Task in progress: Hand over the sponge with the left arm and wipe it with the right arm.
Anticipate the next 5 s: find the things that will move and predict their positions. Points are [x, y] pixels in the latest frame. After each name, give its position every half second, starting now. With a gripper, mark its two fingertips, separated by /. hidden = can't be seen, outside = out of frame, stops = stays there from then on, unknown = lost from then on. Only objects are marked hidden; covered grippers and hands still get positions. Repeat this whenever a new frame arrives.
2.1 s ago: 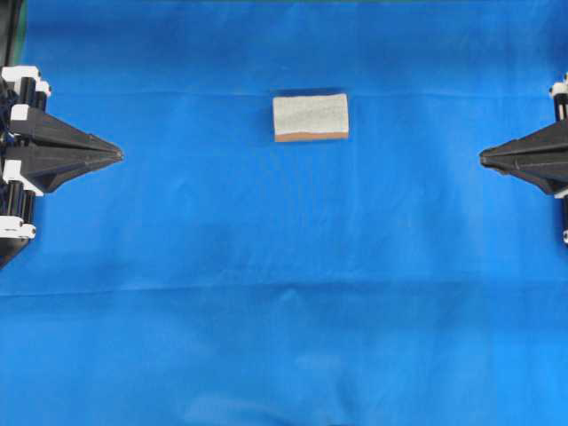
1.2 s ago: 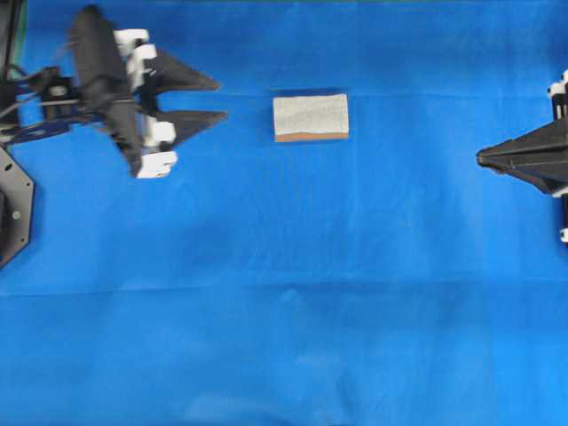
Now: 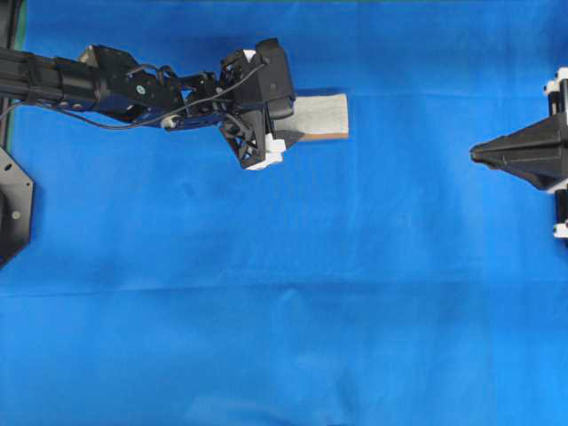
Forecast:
grey and orange sponge: [311, 117] [311, 117] [309, 118] [310, 166] [305, 229] stops
robot's left gripper: [296, 90]/[308, 143] [297, 96]/[306, 142] [296, 106]/[300, 122] [297, 161]/[297, 181] [293, 218]/[292, 239] [294, 218]/[293, 238] [294, 217]/[292, 238] [294, 217]/[293, 238] [293, 218]/[292, 237] [295, 219]/[294, 235] [285, 187]/[281, 252]
robot's right gripper: [481, 164]/[480, 144] [481, 160]/[480, 139] [480, 160]/[479, 139] [470, 151]/[470, 131] [463, 154]/[463, 134] [448, 171]/[446, 151] [376, 235]/[371, 167] [327, 253]/[326, 189] [315, 261]/[316, 199] [315, 249]/[315, 212] [323, 250]/[323, 213]

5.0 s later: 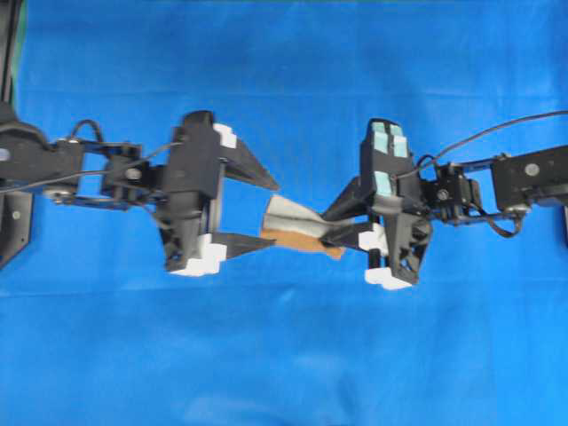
grey and orange sponge: [302, 228] [308, 233] [313, 236] [310, 239] [316, 186] [317, 168] [311, 247] [311, 225] [311, 204] [311, 196] [311, 232]
robot's left gripper: [281, 186]/[276, 251] [234, 173]/[227, 242] stops
robot's right gripper: [325, 251]/[325, 213] [333, 259]/[333, 221] [332, 258]/[332, 224] [327, 260]/[327, 228] [335, 188]/[338, 159] [333, 181]/[336, 152] [336, 280]/[334, 250] [333, 250]/[331, 220] [333, 166]/[335, 137] [332, 243]/[331, 214] [335, 265]/[334, 235]

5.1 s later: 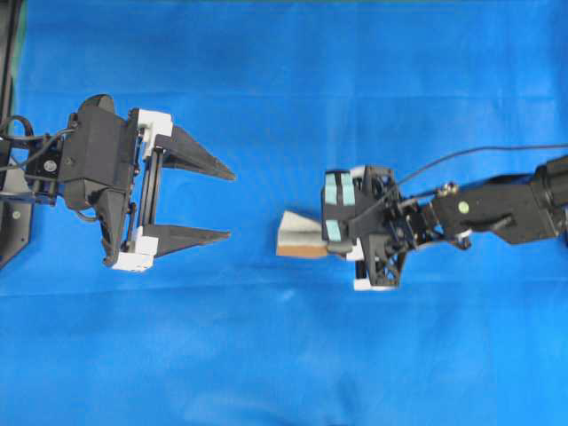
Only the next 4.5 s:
grey and orange sponge: [311, 236] [313, 195] [313, 196] [313, 198] [313, 202] stops
robot's left gripper: [234, 173]/[226, 242] [234, 172]/[226, 241] [234, 173]/[227, 242] [234, 172]/[227, 241] [234, 172]/[226, 241] [234, 173]/[226, 242] [201, 158]/[191, 231] [112, 141]/[96, 218] [65, 141]/[51, 212] [69, 148]/[56, 216]
robot's right gripper: [335, 256]/[334, 226] [332, 201]/[333, 172] [329, 202]/[330, 173] [327, 218]/[330, 166] [330, 208]/[334, 149] [345, 206]/[349, 143] [376, 203]/[380, 133] [479, 184]/[485, 111] [525, 194]/[527, 127] [524, 198]/[526, 133]

